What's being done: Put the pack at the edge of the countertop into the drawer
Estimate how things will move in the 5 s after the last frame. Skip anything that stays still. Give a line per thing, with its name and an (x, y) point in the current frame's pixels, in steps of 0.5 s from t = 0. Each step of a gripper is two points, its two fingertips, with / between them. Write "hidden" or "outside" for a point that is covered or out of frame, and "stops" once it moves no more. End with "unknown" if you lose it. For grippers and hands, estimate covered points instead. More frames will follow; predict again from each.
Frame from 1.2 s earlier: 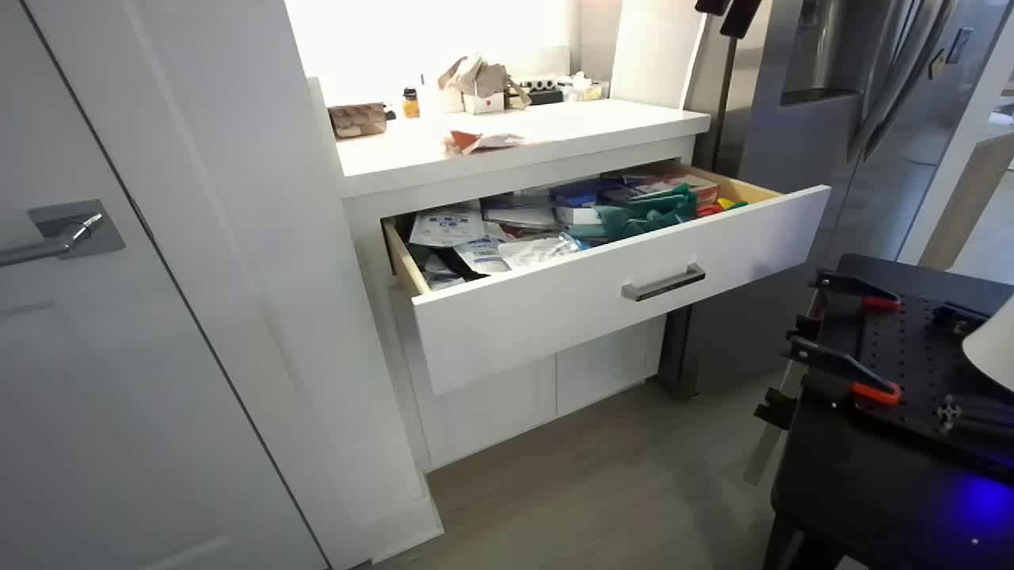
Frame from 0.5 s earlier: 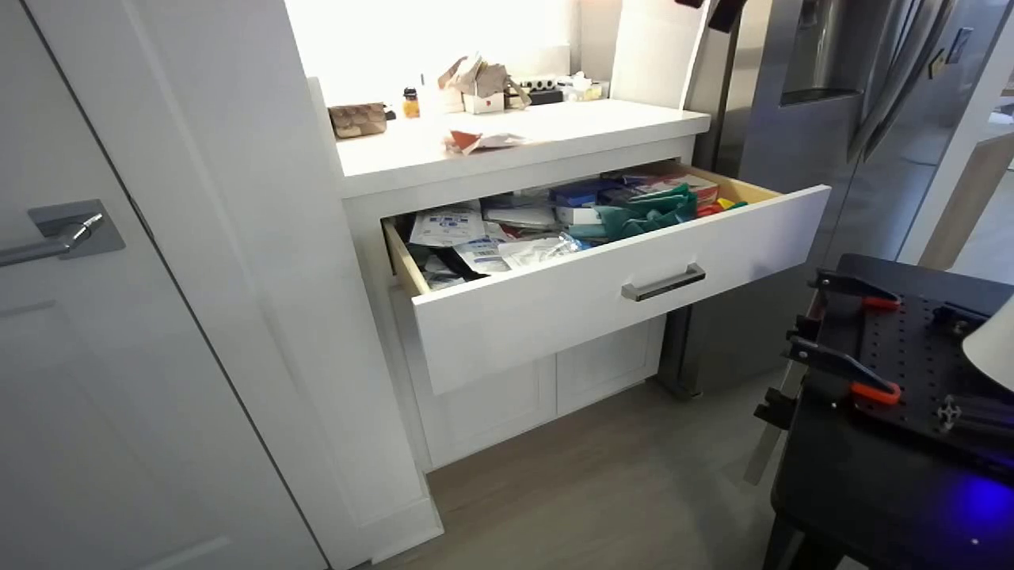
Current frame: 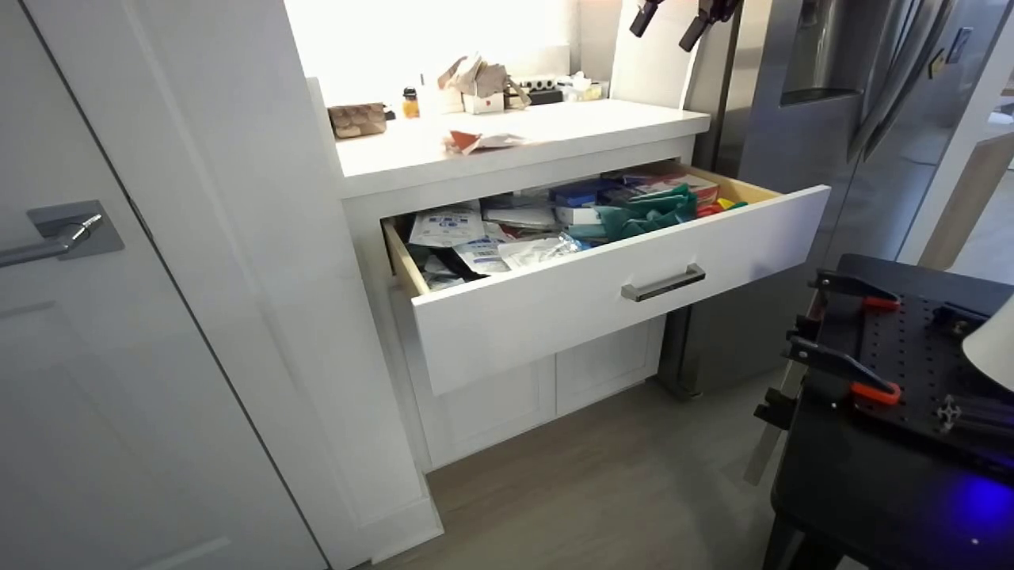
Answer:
white and pink plastic pack: (497, 141) (497, 141) (497, 141) (497, 141) (497, 141) (497, 141) (499, 140) (503, 136) (514, 104) (525, 73) (539, 45)
robot gripper: (635, 35)/(684, 47) (602, 54)/(649, 66) (569, 74)/(613, 85) (543, 92)/(583, 102) (533, 108)/(563, 112) (523, 123)/(544, 122) (524, 128)/(535, 125) (529, 127)/(532, 125) outside outside outside

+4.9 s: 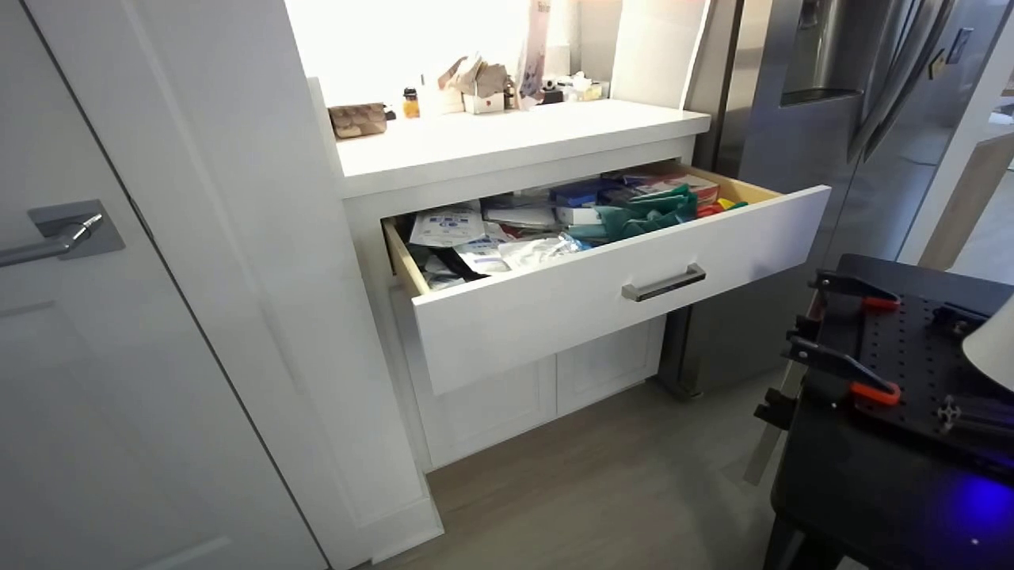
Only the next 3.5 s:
white and pink plastic pack: (534, 46) (570, 41) (579, 59) (575, 90) (544, 151) (514, 212) (499, 241) (499, 241)
robot gripper: outside outside outside outside outside (602, 52)/(615, 51) (615, 54)/(644, 54) (635, 57)/(689, 59)

